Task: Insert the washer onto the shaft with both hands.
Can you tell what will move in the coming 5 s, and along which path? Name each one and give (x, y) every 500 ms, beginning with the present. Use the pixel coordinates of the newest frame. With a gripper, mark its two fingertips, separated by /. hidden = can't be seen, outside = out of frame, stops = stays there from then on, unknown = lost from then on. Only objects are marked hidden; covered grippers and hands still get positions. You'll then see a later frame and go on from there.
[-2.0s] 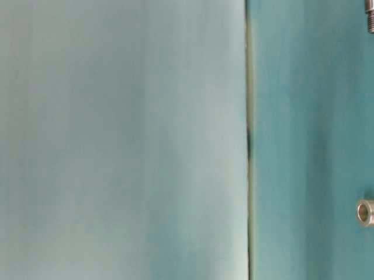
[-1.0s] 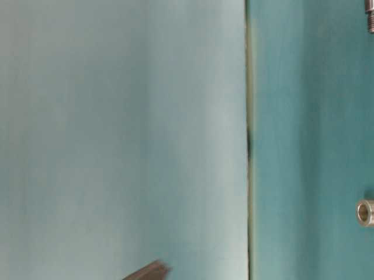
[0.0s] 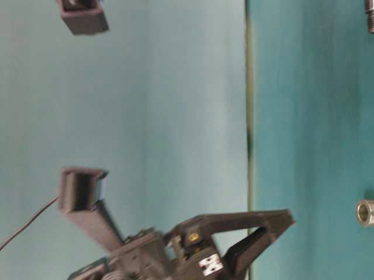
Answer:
left gripper: (293, 220)/(290, 213) (313, 215)/(310, 208) (319, 213)/(305, 205) (336, 215)/(308, 204) (359, 218)/(334, 206) (373, 217)/(356, 206) (373, 216)/(358, 206) (373, 216)/(358, 206) (373, 216)/(358, 206) (373, 214)/(364, 208) (373, 213)/(368, 209)

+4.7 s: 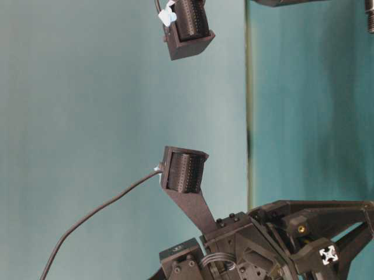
metal ring washer: (369, 213) (369, 213) (369, 214) (354, 214) (329, 210) (304, 194) (286, 182) (279, 172) (280, 156) (281, 139) (284, 124)
threaded steel shaft: (370, 8) (369, 9) (368, 10) (358, 13) (341, 17) (330, 15) (321, 23) (308, 33) (310, 39) (312, 44) (313, 49)
left gripper: (373, 213)/(368, 209) (373, 213)/(368, 209) (373, 215)/(367, 211) (362, 216)/(351, 210) (341, 212)/(325, 204) (314, 195)/(299, 190) (295, 179)/(284, 178) (286, 167)/(277, 168) (287, 150)/(279, 151) (288, 132)/(280, 134) (291, 117)/(283, 119)
right gripper: outside (373, 0)/(364, 0) (373, 0)/(364, 0) (368, 1)/(355, 2) (359, 1)/(342, 4) (349, 0)/(333, 2) (343, 5)/(327, 8) (332, 15)/(317, 17) (334, 22)/(319, 23) (337, 28)/(321, 29) (338, 34)/(323, 34)

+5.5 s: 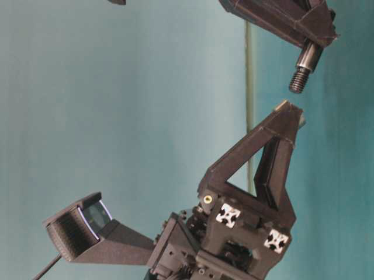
metal ring washer: (290, 114) (293, 108) (298, 95) (303, 83) (308, 71) (313, 69) (315, 69) stops
threaded steel shaft: (311, 53) (313, 56) (311, 60) (309, 64) (307, 68) (312, 67) (315, 67) (316, 68) stops
left gripper: (297, 107)/(289, 109) (300, 100)/(292, 103) (305, 87)/(297, 90) (309, 74)/(301, 77) (313, 60)/(306, 65) (318, 59)/(311, 64) (322, 59)/(311, 63) (315, 77)/(301, 78) (296, 139)/(284, 133) (299, 206)/(278, 196) (301, 222)/(280, 210)
right gripper: (336, 39)/(321, 38) (338, 41)/(323, 41) (337, 47)/(322, 46) (335, 53)/(321, 51) (334, 58)/(320, 56) (339, 57)/(324, 55) (340, 56)/(326, 54) stops

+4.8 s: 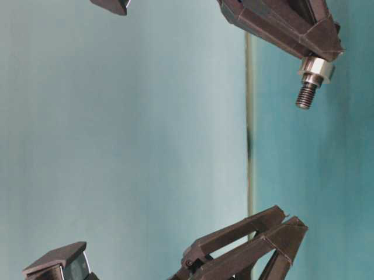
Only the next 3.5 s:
left gripper: (303, 222)/(282, 210) (298, 222)/(278, 210) (293, 223)/(274, 210) (262, 233)/(247, 218) (238, 243)/(226, 226) (237, 244)/(225, 226) stops

